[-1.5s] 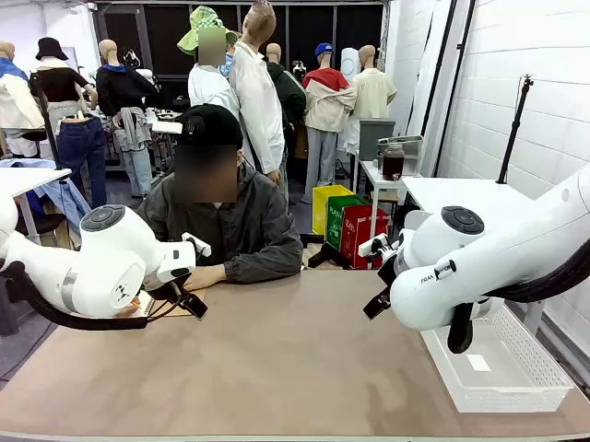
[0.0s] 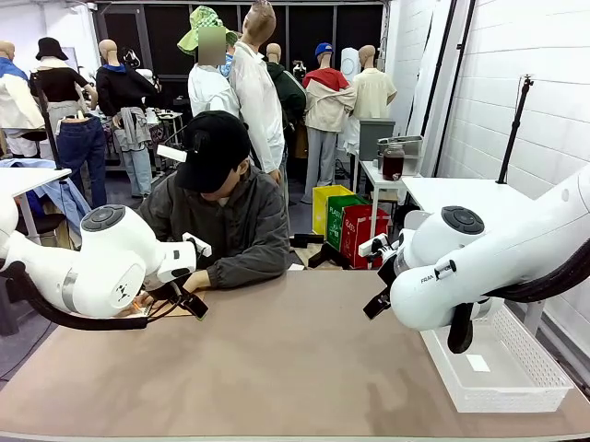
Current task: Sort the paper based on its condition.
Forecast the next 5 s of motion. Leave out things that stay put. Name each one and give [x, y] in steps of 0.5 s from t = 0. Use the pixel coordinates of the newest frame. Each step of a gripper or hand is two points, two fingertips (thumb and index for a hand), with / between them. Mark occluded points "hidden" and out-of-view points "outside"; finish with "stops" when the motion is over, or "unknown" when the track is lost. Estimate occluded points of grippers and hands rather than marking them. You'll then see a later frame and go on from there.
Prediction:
orange pencil: [126, 291] [125, 290] [124, 289] [120, 285] [118, 284] [119, 284] [119, 284] [117, 283] [113, 284] stops
robot's left gripper: [204, 317]/[179, 301] [199, 300]/[173, 284] [191, 267]/[164, 251] [185, 250]/[157, 235] [183, 241]/[153, 228] stops
robot's right gripper: [394, 299]/[368, 316] [394, 277]/[368, 294] [391, 248]/[365, 264] [392, 236]/[366, 252] [394, 225]/[368, 240] stops

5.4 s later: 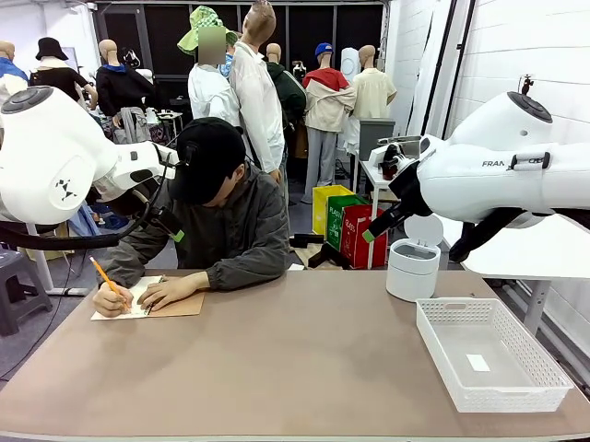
hand on the left: [131, 299]/[126, 304] [127, 299]/[123, 305] [128, 300]/[124, 305] [124, 298]/[119, 303] [124, 298]/[118, 303] [124, 299]/[119, 304] [123, 300]/[118, 305] [121, 300]/[116, 305] stops

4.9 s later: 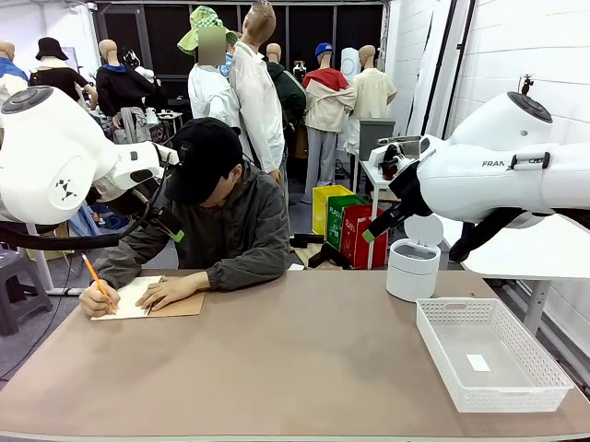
hand on the left: [118, 300]/[112, 305] [118, 300]/[112, 305] [119, 300]/[112, 305] [114, 300]/[108, 305] [112, 301]/[105, 305] [112, 301]/[106, 305] [112, 301]/[105, 306] [111, 301]/[104, 306] stops

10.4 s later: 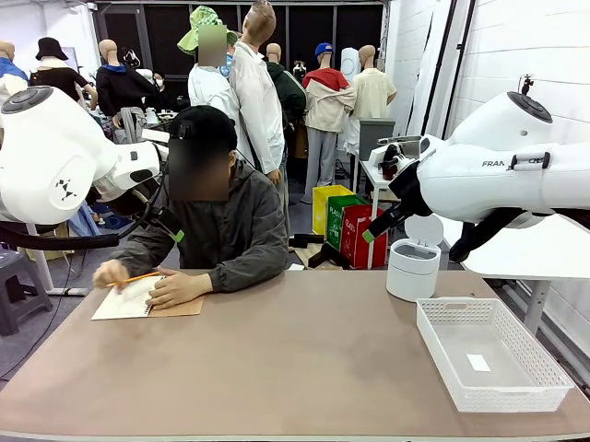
orange pencil: [134, 279] [172, 289] [210, 299] [226, 303] stops
white sheet of paper: [128, 297] [129, 296] [129, 295] [129, 295] [132, 294] [138, 286] [156, 269] [177, 254] [185, 252] [180, 260] [173, 257]
hand on the left: [125, 279]/[119, 288] [133, 285]/[127, 296] [141, 291]/[136, 304] [144, 294]/[136, 308] [144, 295]/[137, 309] [160, 288]/[151, 300] [190, 263]/[182, 276] [187, 243]/[182, 252] [170, 243]/[166, 248] [168, 254]/[165, 261] [167, 248]/[163, 255]
hand on the right: [159, 269]/[153, 286] [185, 281]/[184, 292] [212, 293]/[215, 298] [191, 291]/[188, 304] [166, 292]/[155, 310] [165, 295]/[151, 310] [166, 294]/[151, 308] [166, 294]/[151, 308] [166, 294]/[152, 308] [166, 294]/[153, 309] [173, 279]/[163, 292]

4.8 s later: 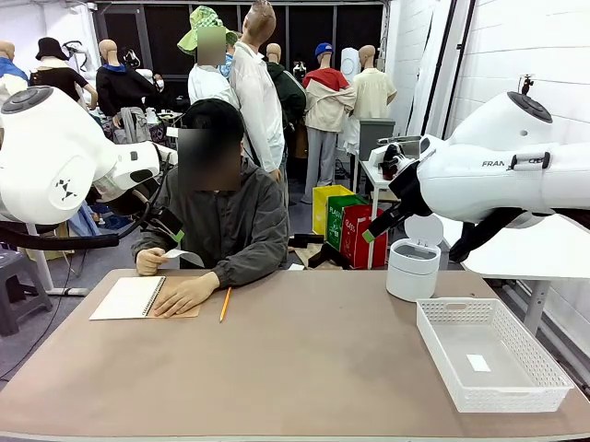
white sheet of paper: [181, 260] [160, 252] [180, 250] [184, 255] [184, 252] [184, 249] [180, 248] [195, 255] [235, 277] [263, 319] [286, 353]
hand on the left: [167, 253]/[165, 261] [167, 239]/[160, 246] [170, 237]/[166, 242] [185, 246]/[191, 264] [186, 244]/[190, 259] [187, 243]/[189, 254] [182, 240]/[179, 250] [170, 241]/[169, 258] [165, 245]/[171, 265] [173, 251]/[175, 268] [179, 255]/[178, 270]
hand on the right: [167, 294]/[154, 309] [183, 257]/[176, 265] [193, 256]/[186, 260] [183, 239]/[175, 250] [187, 240]/[174, 253] [191, 242]/[173, 257] [188, 231]/[164, 241] [196, 240]/[178, 248] [214, 261]/[217, 268] [216, 284]/[226, 290] [218, 302]/[233, 307]

